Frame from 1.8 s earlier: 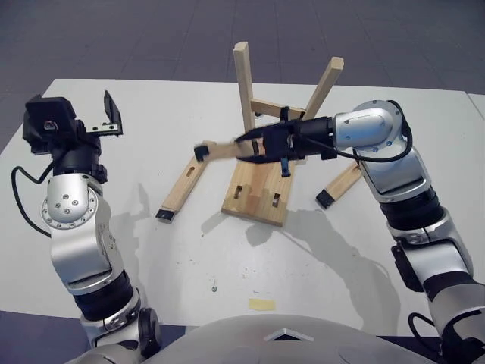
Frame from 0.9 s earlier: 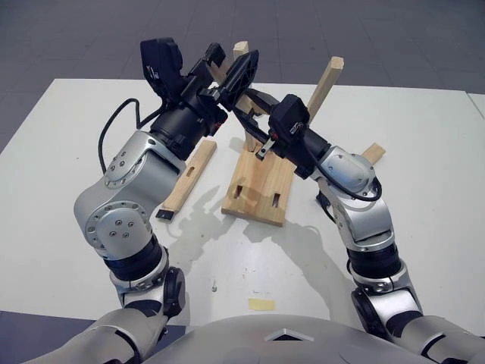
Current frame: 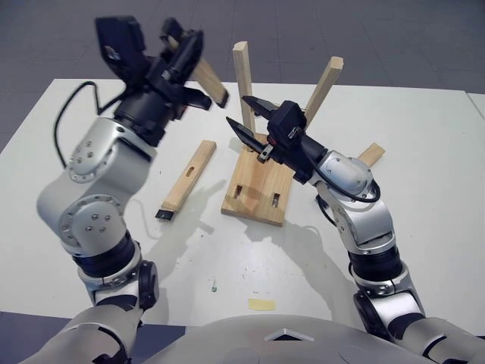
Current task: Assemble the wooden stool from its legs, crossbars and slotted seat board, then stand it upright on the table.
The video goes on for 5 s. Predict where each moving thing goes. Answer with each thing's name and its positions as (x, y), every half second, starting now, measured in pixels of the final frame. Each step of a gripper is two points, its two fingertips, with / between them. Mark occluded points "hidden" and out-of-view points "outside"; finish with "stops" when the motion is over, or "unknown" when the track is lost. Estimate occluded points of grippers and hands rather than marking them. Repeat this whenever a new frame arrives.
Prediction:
short wooden crossbar with black ends: (201, 70) (192, 101) (182, 133) (178, 151) (180, 150) (182, 151) (185, 152) (185, 152) (183, 150) stops
left gripper: (171, 18)/(201, 31) (167, 60)/(192, 70) (164, 102)/(184, 109) (163, 127)/(180, 132) (166, 126)/(182, 131) (171, 127)/(186, 133) (177, 129)/(191, 135) (174, 119)/(191, 126) (158, 93)/(184, 101) (143, 67)/(178, 77) (153, 79)/(201, 85)
right gripper: (226, 117)/(242, 97) (231, 121)/(256, 96) (236, 126)/(270, 95) (238, 131)/(276, 96) (234, 137)/(271, 102) stops

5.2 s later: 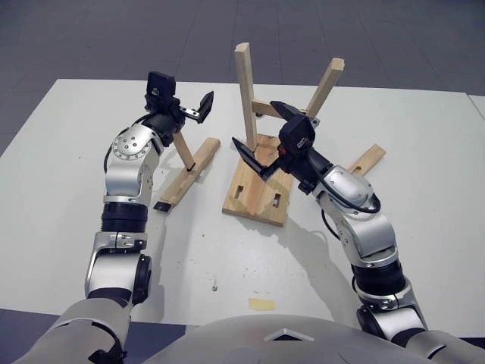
short wooden crossbar with black ends: (182, 148) (184, 148) (186, 149) (175, 116) (153, 36) (181, 18) (242, 42) (270, 51) (286, 85) (310, 144) (322, 148)
slotted wooden leg with black tip: (188, 174) (188, 174) (189, 174) (182, 140) (163, 59) (200, 33) (274, 43) (306, 52) (317, 93) (332, 154) (348, 157)
left gripper: (159, 88)/(213, 91) (164, 124)/(208, 132) (168, 161)/(203, 173) (162, 149)/(189, 156) (140, 80)/(173, 84) (167, 58)/(197, 68) (226, 68)/(250, 90) (250, 70)/(271, 99) (217, 85)/(243, 119) (178, 133)/(210, 165) (198, 161)/(223, 191)
right gripper: (231, 137)/(270, 102) (236, 138)/(274, 104) (240, 139)/(279, 105) (246, 127)/(284, 100) (259, 99)/(294, 86) (282, 62)/(311, 56) (312, 18)/(331, 16) (319, 8)/(332, 13) (324, 58)/(335, 63) (340, 129)/(349, 132) (355, 133)/(363, 136)

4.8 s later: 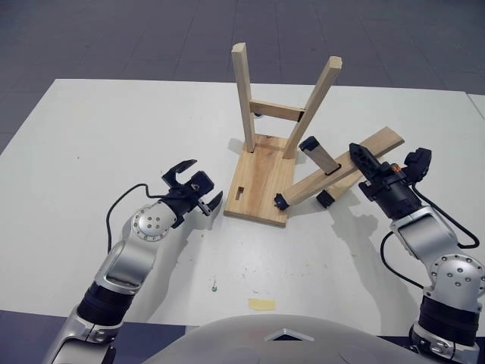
short wooden crossbar with black ends: (320, 155) (324, 137) (306, 158) (299, 149) (292, 146) stops
slotted wooden leg with black tip: (340, 167) (358, 143) (347, 146) (339, 137) stops
slotted wooden leg with black tip: (351, 175) (351, 175) (353, 177) (352, 175) (352, 174) (354, 174) (355, 174) (356, 174) (330, 93) (305, 11) (281, 20)
slotted wooden seat board with two attached legs: (271, 149) (273, 140) (282, 137) (279, 134) stops
right gripper: (350, 143)/(358, 146) (363, 118)/(371, 121) (341, 127)/(352, 127) (332, 117)/(343, 118) (358, 27)/(374, 32) (368, 125)/(408, 134) (336, 174)/(368, 180) (346, 179)/(364, 180) (315, 98)/(343, 90) (285, 17)/(323, 0) (270, 44)/(304, 17)

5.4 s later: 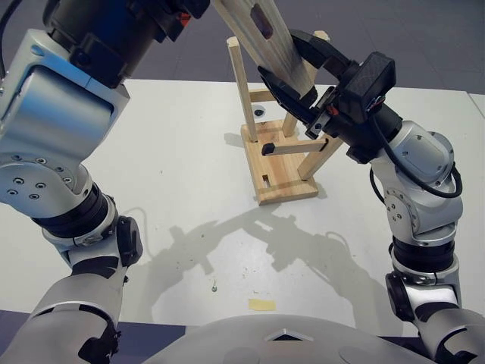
short wooden crossbar with black ends: (294, 146) (286, 149) (279, 152) (271, 155) (269, 155) (268, 155) (263, 156) (257, 155) (253, 154) (250, 155) (236, 155)
slotted wooden leg with black tip: (336, 136) (330, 144) (324, 151) (318, 158) (316, 158) (314, 159) (307, 162) (300, 162) (297, 162) (293, 162) (280, 160)
slotted wooden leg with black tip: (262, 27) (234, 45) (206, 64) (177, 83) (180, 88) (184, 93) (192, 98) (198, 117) (204, 129) (207, 130) (199, 128)
slotted wooden seat board with two attached legs: (277, 132) (279, 133) (280, 134) (282, 135) (282, 136) (281, 136) (281, 138) (279, 140) (276, 140) (273, 140) (258, 128)
left gripper: outside outside outside (162, 29)/(186, 35) (167, 35)/(190, 41) (170, 40)/(192, 45) (175, 42)/(195, 46) (174, 64)/(194, 67) (181, 80)/(200, 83) (191, 82)/(210, 85) (183, 82)/(200, 84)
right gripper: (258, 67)/(289, 30) (273, 69)/(307, 44) (288, 71)/(325, 58) (304, 73)/(343, 72) (326, 64)/(338, 52) (323, 149)/(325, 116) (300, 166)/(305, 141) (290, 164)/(297, 143) (287, 162)/(294, 142) (283, 162)/(291, 142) (268, 168)/(275, 143)

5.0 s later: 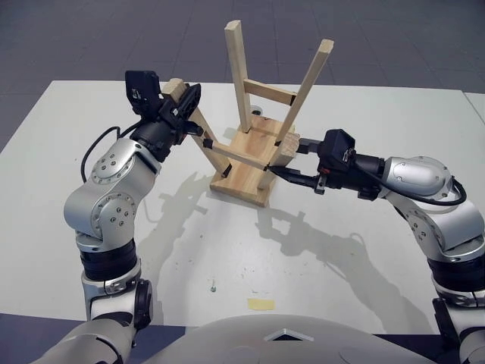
short wooden crossbar with black ends: (236, 155) (240, 151) (241, 149) (241, 148) (250, 154) (261, 160) (265, 163) (266, 166) (255, 162) (252, 162) (240, 158)
slotted wooden leg with black tip: (280, 160) (282, 156) (283, 154) (283, 154) (293, 165) (305, 175) (308, 176) (310, 177) (294, 175) (289, 175) (269, 176)
slotted wooden leg with black tip: (199, 128) (201, 129) (203, 129) (204, 128) (214, 131) (227, 135) (231, 139) (231, 141) (221, 137) (218, 136) (212, 132)
slotted wooden seat board with two attached legs: (258, 128) (262, 130) (262, 130) (262, 129) (276, 136) (293, 143) (296, 147) (295, 147) (289, 145) (287, 144) (284, 147)
left gripper: (183, 82)/(200, 84) (186, 85)/(204, 88) (189, 86)/(206, 89) (191, 86)/(208, 89) (209, 88)/(224, 92) (228, 91)/(241, 96) (231, 98)/(243, 103) (231, 100)/(243, 105) (204, 81)/(226, 81) (173, 15)/(225, 15) (146, 11)/(204, 8)
right gripper: (268, 168)/(275, 143) (271, 161)/(279, 139) (271, 159)/(280, 139) (274, 151)/(282, 129) (284, 100)/(292, 73) (252, 124)/(263, 93) (230, 156)/(241, 119) (279, 68)/(280, 52) (313, 9)/(323, 7) (314, 2)/(328, 3) (296, 55)/(312, 48)

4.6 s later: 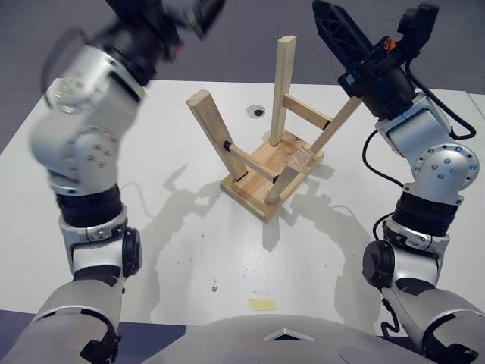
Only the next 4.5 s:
short wooden crossbar with black ends: (252, 162) (237, 157) (222, 153) (210, 150) (209, 150) (207, 150) (207, 149) (211, 148) (219, 148) (227, 134)
slotted wooden leg with black tip: (289, 175) (264, 176) (239, 177) (217, 178) (208, 177) (200, 176) (195, 175) (201, 173) (207, 169) (220, 128)
slotted wooden leg with black tip: (218, 136) (210, 131) (203, 127) (197, 122) (199, 120) (201, 118) (202, 118) (206, 116) (216, 118) (230, 128)
slotted wooden seat board with two attached legs: (287, 144) (283, 147) (279, 151) (276, 153) (276, 155) (276, 156) (276, 157) (280, 155) (287, 161) (286, 163)
left gripper: (167, 0)/(226, 0) (141, 14)/(198, 10) (116, 28)/(171, 19) (99, 48)/(150, 39) (116, 92)/(160, 98) (133, 136)/(169, 156) (165, 164)/(192, 195) (194, 172)/(214, 201) (212, 180)/(227, 197) (222, 157)/(230, 161)
right gripper: (313, 2)/(327, 4) (292, 68)/(308, 59) (271, 134)/(288, 113) (257, 188)/(275, 159) (272, 194)/(287, 168) (287, 200)/(299, 178) (294, 201)/(306, 179) (294, 202)/(306, 180) (300, 204)/(308, 188) (302, 186)/(311, 178)

